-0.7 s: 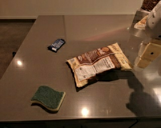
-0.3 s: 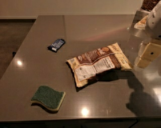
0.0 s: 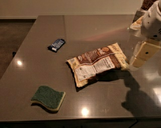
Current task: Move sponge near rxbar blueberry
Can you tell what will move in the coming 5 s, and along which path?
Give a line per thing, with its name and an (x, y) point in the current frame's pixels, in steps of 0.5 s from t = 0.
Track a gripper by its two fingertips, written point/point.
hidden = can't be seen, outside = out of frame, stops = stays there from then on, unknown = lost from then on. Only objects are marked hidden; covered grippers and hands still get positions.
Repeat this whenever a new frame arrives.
green and yellow sponge: (48, 98) (48, 98) (48, 98) (48, 98) (48, 98) (48, 98) (48, 98) (48, 98) (47, 96) (47, 89) (49, 75)
robot gripper: (132, 69)/(131, 27) (119, 72)/(119, 31) (104, 77)/(105, 37) (89, 85)/(90, 44) (73, 92)/(75, 51) (64, 101)/(66, 59) (58, 109)/(59, 66) (55, 115)/(55, 71) (53, 111)/(53, 79) (52, 100)/(53, 81) (54, 84)/(55, 67)

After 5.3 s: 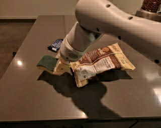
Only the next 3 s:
green and yellow sponge: (51, 65) (54, 54) (59, 42) (60, 39) (59, 38) (59, 40) (62, 46)
robot gripper: (55, 73)/(57, 58) (58, 62)/(60, 48) (62, 51)/(65, 38) (62, 46)/(65, 35) (60, 45)/(63, 34) (58, 46)/(62, 33) (57, 50)/(63, 29)

